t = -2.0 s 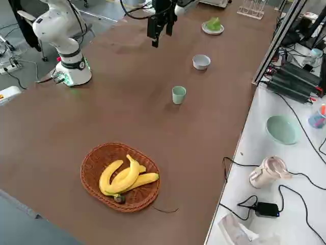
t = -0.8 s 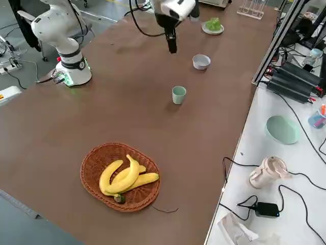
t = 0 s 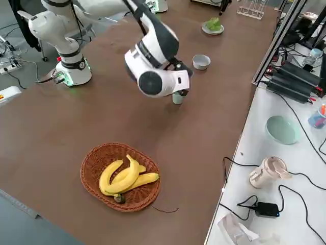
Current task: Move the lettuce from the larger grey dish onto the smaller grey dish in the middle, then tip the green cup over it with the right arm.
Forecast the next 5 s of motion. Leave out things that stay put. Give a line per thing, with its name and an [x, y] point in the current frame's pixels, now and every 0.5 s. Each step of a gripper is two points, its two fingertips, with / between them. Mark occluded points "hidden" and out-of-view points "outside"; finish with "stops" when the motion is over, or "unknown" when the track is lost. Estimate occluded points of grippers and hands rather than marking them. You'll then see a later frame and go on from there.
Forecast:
green lettuce leaf: [213, 24] [213, 24] [213, 24] [214, 24] [214, 23] [214, 21] [218, 17] [210, 33] [203, 48] [203, 55] [204, 59]
robot's left gripper: [220, 14]/[220, 9] [218, 22]/[218, 16] [218, 22]/[218, 17] [216, 26]/[216, 21] [216, 24]/[216, 23] [218, 18]/[218, 18] [221, 14]/[221, 14] [212, 32]/[212, 31] [206, 45]/[206, 45] [208, 52]/[207, 52] [208, 53]/[208, 52]
robot's right gripper: [183, 89]/[168, 78] [183, 105]/[169, 95] [185, 108]/[171, 100] [182, 109]/[168, 102] [181, 106]/[168, 99] [181, 104]/[168, 98] [181, 102]/[168, 96] [182, 101]/[168, 95] [183, 99]/[169, 93] [183, 97]/[170, 91] [182, 95]/[173, 90]

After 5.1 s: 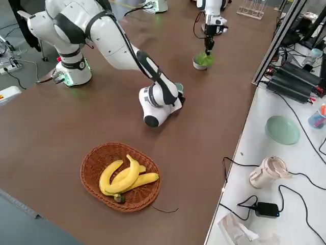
green cup: [176, 91] [181, 87] [187, 79] [194, 71] [197, 65] [198, 62] [199, 58] [199, 57] [198, 57] stops
robot's left gripper: [208, 54]/[207, 53] [210, 53]/[208, 51] [221, 37]/[216, 34] [230, 14]/[227, 9] outside outside outside outside outside stops
robot's right gripper: [182, 94]/[173, 90] [186, 91]/[177, 86] [192, 86]/[184, 81] [200, 79]/[191, 74] [204, 74]/[196, 68] [205, 69]/[198, 63] [204, 64]/[198, 58] [203, 63]/[197, 56] [199, 63]/[194, 56] [200, 59]/[195, 51] [199, 60]/[195, 52]

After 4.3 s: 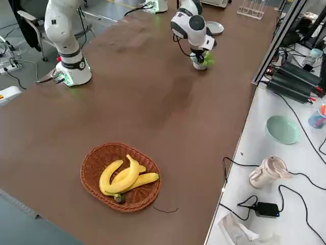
green cup: [198, 58] [197, 57] [196, 57] [196, 57] [195, 55] [195, 53] [196, 53] [196, 53] [195, 51] [194, 50] [193, 48]
robot's right gripper: [199, 61]/[195, 53] [199, 59]/[195, 51] [197, 61]/[194, 53] [196, 62]/[193, 53] [197, 59]/[194, 50] [195, 58]/[193, 49] [196, 58]/[194, 49] [196, 58]/[195, 49] [195, 57]/[194, 48] [193, 56]/[193, 47] [192, 55]/[192, 47]

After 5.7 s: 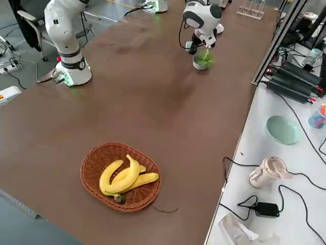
green cup: [192, 46] [192, 45] [192, 44] [191, 43] [191, 42] hidden hidden hidden hidden [151, 97] [147, 102]
robot's right gripper: [190, 52]/[192, 44] [189, 52]/[191, 44] [190, 50]/[193, 42] [188, 49]/[192, 41] [189, 50]/[192, 41] [198, 61]/[195, 51] [200, 76]/[192, 69] [188, 89]/[178, 85] [175, 92]/[164, 90] [160, 99]/[149, 97] [152, 107]/[142, 104]

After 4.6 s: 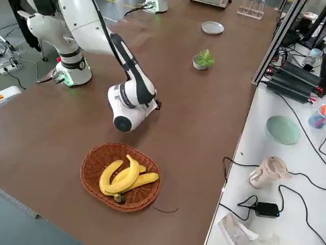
green cup: [151, 97] [146, 103] [145, 105] stops
robot's right gripper: [157, 101]/[146, 99] [152, 108]/[141, 105] [153, 109]/[140, 105] [152, 111]/[138, 106] [151, 113]/[136, 108] [148, 115]/[132, 110] [157, 114]/[141, 105] [174, 112]/[161, 101] [178, 108]/[168, 95] [179, 100]/[176, 83] [176, 92]/[179, 75]

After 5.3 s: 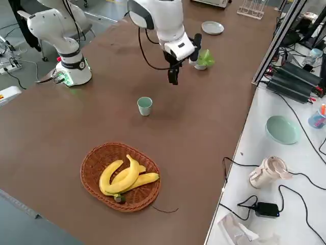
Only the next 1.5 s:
robot's right gripper: [176, 84]/[180, 67] [179, 58]/[184, 44] [175, 44]/[181, 32] [161, 41]/[170, 30]

